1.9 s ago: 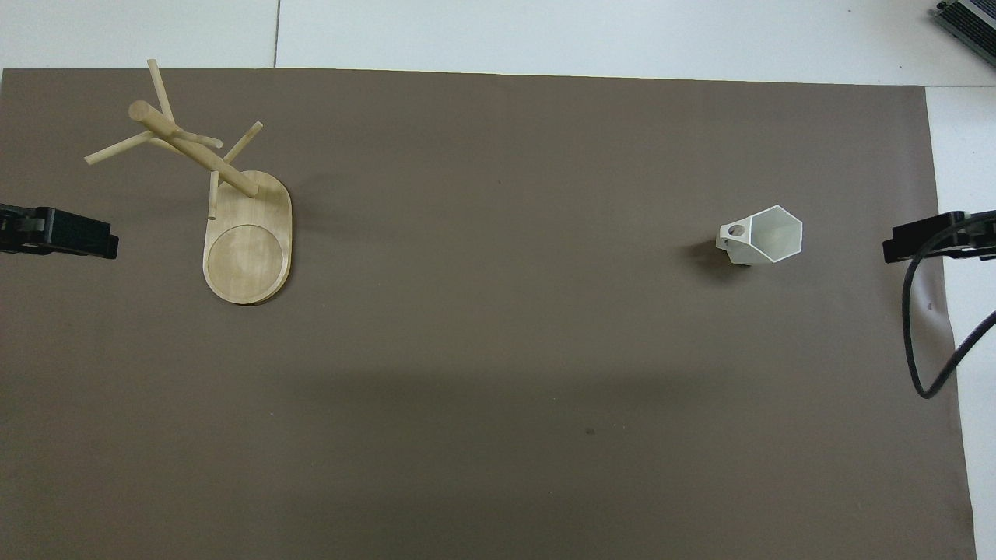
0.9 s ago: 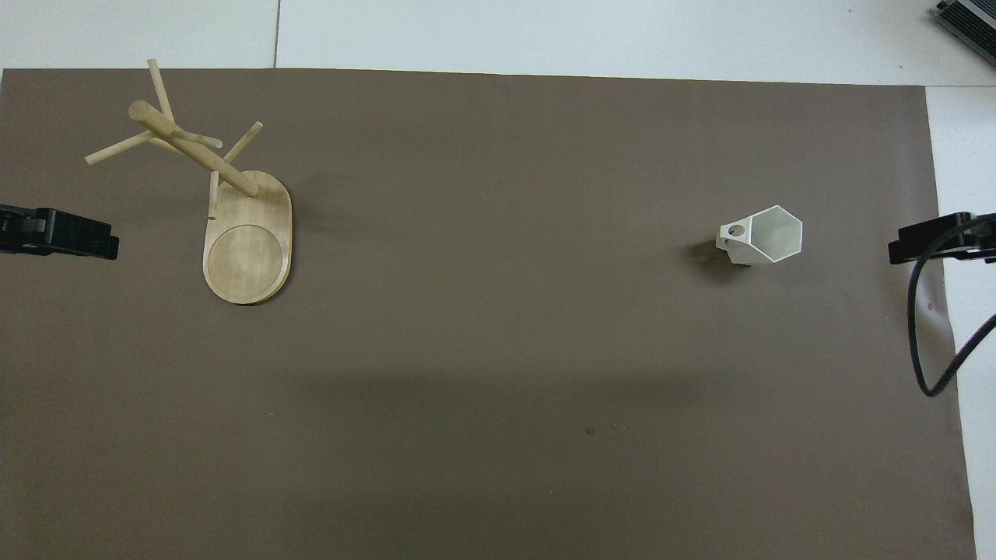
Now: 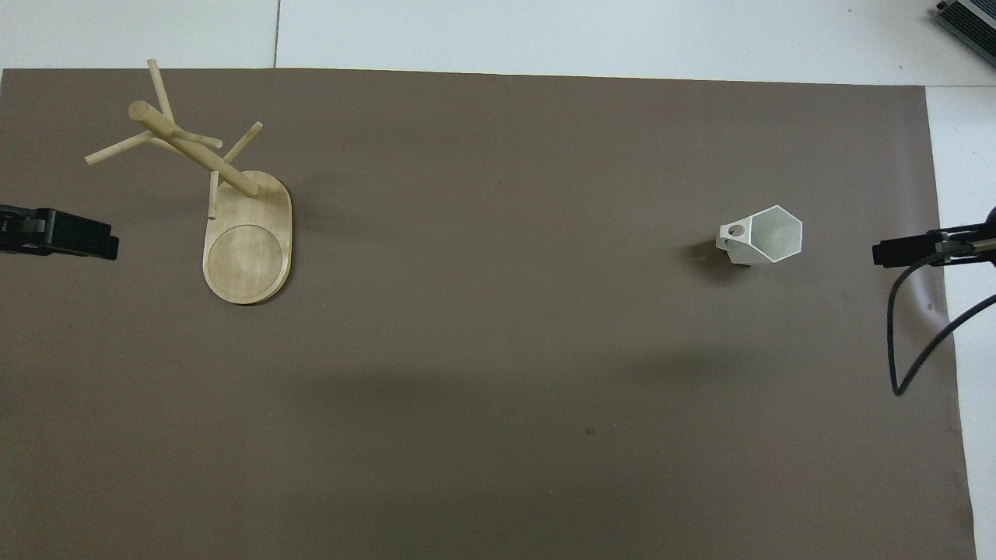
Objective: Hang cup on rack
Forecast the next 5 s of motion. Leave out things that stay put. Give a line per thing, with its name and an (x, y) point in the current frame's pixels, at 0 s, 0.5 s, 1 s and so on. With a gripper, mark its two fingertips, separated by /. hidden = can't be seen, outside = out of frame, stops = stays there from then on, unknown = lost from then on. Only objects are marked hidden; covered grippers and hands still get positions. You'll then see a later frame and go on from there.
white hexagonal cup: (761, 236) (761, 236) (761, 236) (761, 236) (758, 236) (737, 229) (707, 199) (538, 218) (442, 230) (399, 241) (400, 243)
robot's left gripper: (107, 247)/(12, 241) (107, 247)/(12, 241) (107, 247)/(12, 241) (107, 247)/(12, 241) (107, 247)/(12, 241) (96, 246)/(1, 243) (109, 246)/(17, 238) (181, 241)/(108, 216) (207, 238)/(149, 181) (274, 288)/(244, 211) (347, 320)/(321, 240)
robot's right gripper: (914, 232)/(842, 241) (847, 211)/(787, 215) (825, 221)/(770, 224) (797, 237)/(774, 239) (786, 237)/(784, 237) (764, 230)/(762, 230) (682, 187)/(680, 186) (564, 214)/(562, 214) (471, 232)/(469, 232) (433, 242)/(431, 242) (435, 245)/(433, 245)

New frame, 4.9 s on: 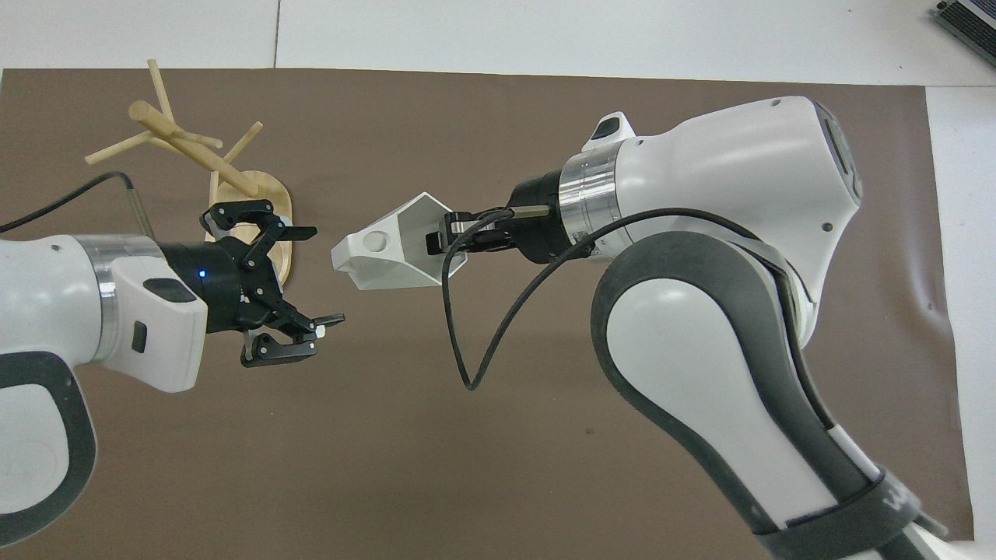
white hexagonal cup: (400, 243) (401, 244) (401, 244) (404, 245) (411, 245) (416, 241) (402, 230) (361, 198) (323, 176) (284, 160) (269, 157)
robot's left gripper: (338, 315)/(312, 236) (368, 323)/(339, 244) (398, 301)/(361, 228) (403, 288)/(374, 232) (405, 289)/(376, 233) (410, 288)/(383, 237) (399, 280)/(370, 230) (357, 250)/(322, 206) (321, 220)/(283, 185) (305, 206)/(265, 179) (286, 199)/(244, 180)
robot's right gripper: (434, 245)/(432, 245) (435, 245)/(433, 245) (436, 245)/(434, 245) (441, 246)/(438, 246) (443, 246)/(439, 246) (471, 243)/(419, 244) (498, 240)/(438, 240) (690, 220)/(632, 213) (823, 218)/(751, 221) (945, 211)/(871, 204) outside/(943, 213)

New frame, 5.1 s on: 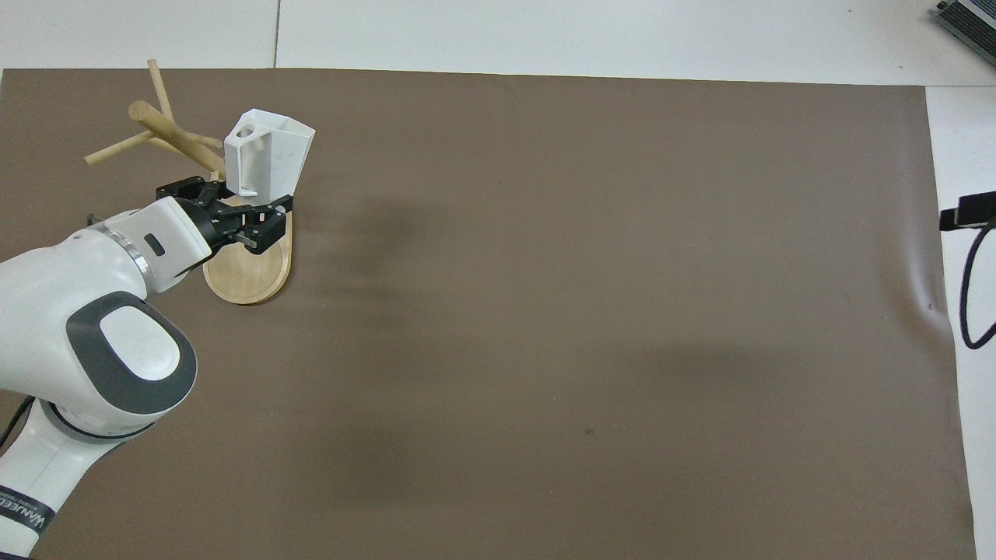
white hexagonal cup: (268, 157) (251, 148) (242, 146) (234, 148) (223, 146) (223, 145) (225, 152) stops
robot's left gripper: (286, 199)/(244, 180) (270, 186)/(227, 170) (265, 184)/(223, 172) (261, 183)/(222, 180) (257, 177)/(221, 182) (257, 173)/(217, 183) (249, 171)/(201, 180) (209, 204)/(152, 204) (139, 256)/(62, 245) (98, 255)/(9, 240) (100, 253)/(7, 242)
robot's right gripper: outside/(947, 219) outside/(933, 258) (987, 250)/(907, 245) (983, 242)/(903, 238) (976, 247)/(893, 245) (977, 250)/(894, 246) (983, 253)/(901, 249) (984, 254)/(902, 250) outside/(915, 250) stops

